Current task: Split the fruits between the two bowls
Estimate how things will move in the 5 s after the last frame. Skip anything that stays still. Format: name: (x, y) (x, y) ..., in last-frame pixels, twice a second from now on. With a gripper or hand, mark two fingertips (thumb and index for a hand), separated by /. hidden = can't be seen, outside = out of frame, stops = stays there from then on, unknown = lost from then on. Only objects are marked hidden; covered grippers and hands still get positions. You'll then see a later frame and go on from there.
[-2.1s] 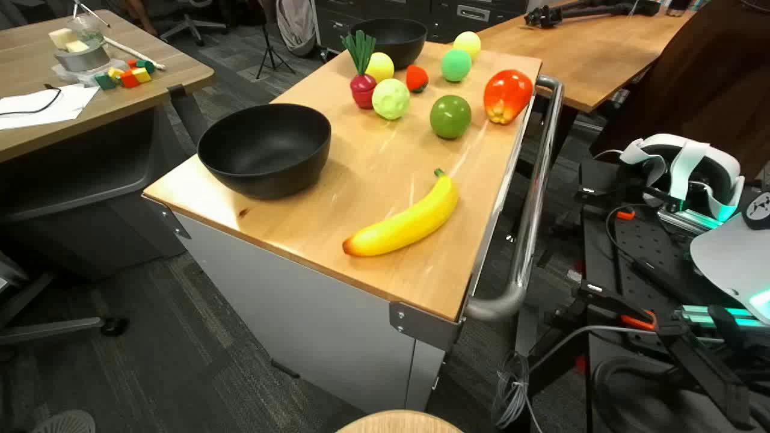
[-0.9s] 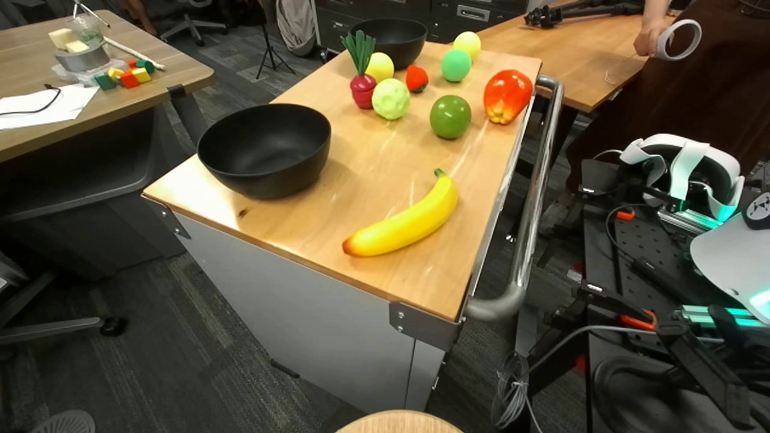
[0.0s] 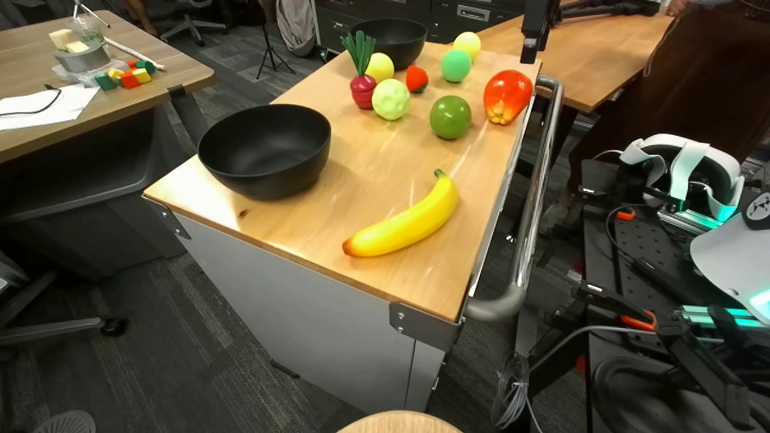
red bell pepper: (508, 96) (508, 97) (508, 97) (504, 85) (491, 16) hidden hidden hidden (388, 3) (390, 20) (390, 36)
operator's hand: (683, 4)/(674, 14) (686, 8)/(676, 21) (683, 20)/(671, 38) (676, 17)/(664, 34) outside (586, 12)/(574, 22) (585, 30)/(573, 44) (585, 42)/(574, 56) (603, 41)/(592, 56) outside outside
gripper: (536, 51)/(527, 64) (523, 64)/(519, 73) (505, 79)/(496, 92) (503, 84)/(492, 95) (493, 4)/(480, 17) outside outside outside outside outside outside

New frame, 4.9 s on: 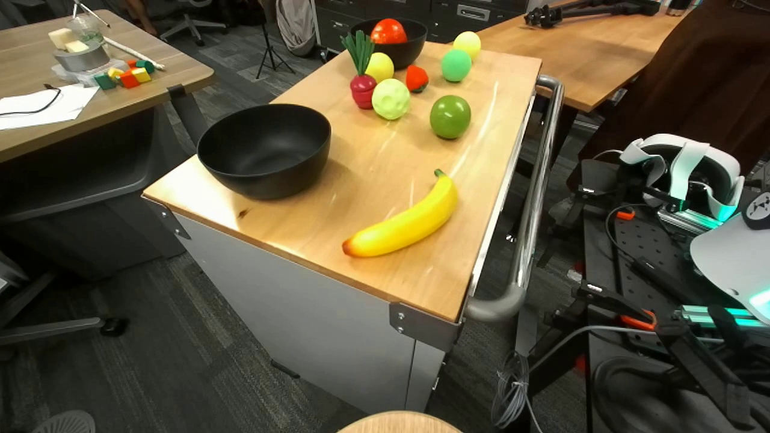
red radish with green leaves: (362, 76) (362, 76) (362, 76) (362, 76) (362, 76) (362, 76) (362, 76) (362, 76) (345, 72) (312, 77) (277, 107)
gripper: outside outside outside (444, 6)/(425, 31) (435, 6)/(415, 29) (408, 13)/(389, 28) (392, 43)/(374, 59) (372, 58)/(360, 70) (362, 61)/(361, 62) (298, 51)/(296, 52) (248, 65)/(246, 66)

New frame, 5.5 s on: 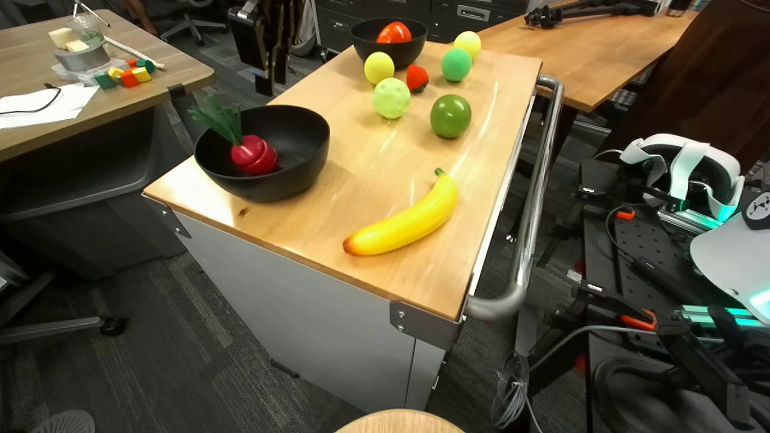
gripper: (278, 83)/(266, 94) outside/(345, 3) outside outside (381, 82)/(436, 113) (379, 70)/(432, 99) (373, 66)/(423, 98) (282, 78)/(325, 138) (314, 128)/(373, 183) (369, 199)/(426, 242) (380, 210)/(429, 254)

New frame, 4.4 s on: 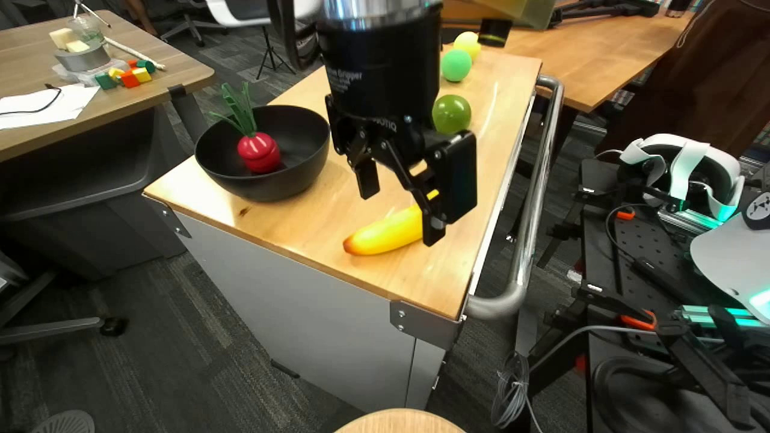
yellow banana: (408, 223) (408, 223) (406, 224) (363, 191) (253, 89) (246, 99) (240, 109) (236, 121) (242, 144) (244, 154) (244, 154)
gripper: (373, 195)/(434, 236) (376, 207)/(428, 254) (394, 225)/(417, 249) (359, 202)/(377, 227) (237, 71)/(244, 105) (199, 11)/(196, 41) (218, 73)/(209, 98) (229, 110)/(213, 138) (240, 132)/(209, 195) (286, 209)/(265, 281) (365, 251)/(357, 330)

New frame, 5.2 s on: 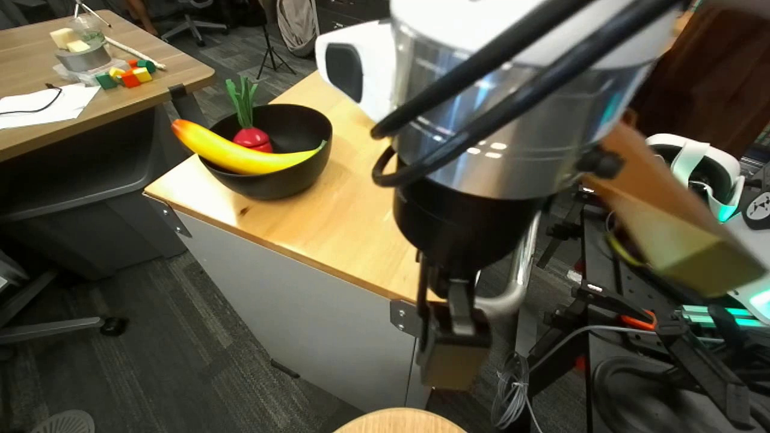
gripper: (422, 264)/(427, 356) (465, 87)/(489, 175) (489, 71)/(530, 152) outside outside outside outside outside/(431, 3) (413, 49)/(396, 65) (400, 91)/(383, 109) (394, 95)/(383, 106)

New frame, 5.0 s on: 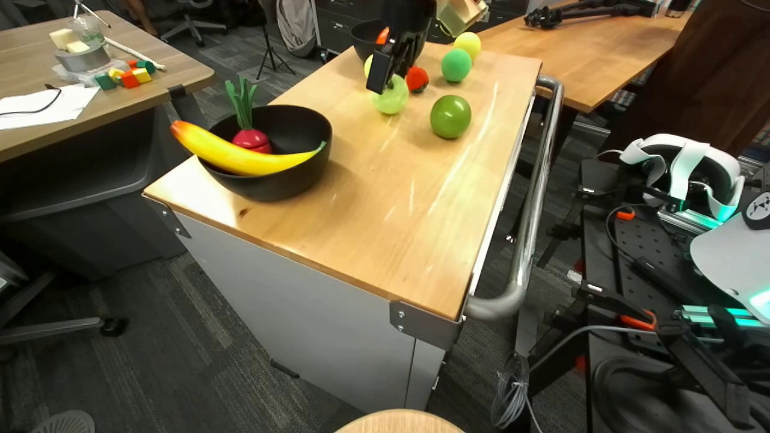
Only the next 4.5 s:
pale green toy cabbage: (390, 94) hidden hidden hidden hidden (381, 36) (381, 36) (381, 36) (381, 36) hidden
yellow lemon: (379, 69) (379, 69) (379, 69) (379, 69) (379, 69) (379, 69) (379, 69) (379, 69) (379, 68) (374, 45)
gripper: (394, 95)/(383, 106) outside outside (396, 30)/(392, 30) (399, 24)/(374, 25) outside (397, 24)/(359, 27) (399, 56)/(364, 62) (398, 69)/(368, 75) (388, 65)/(370, 68)

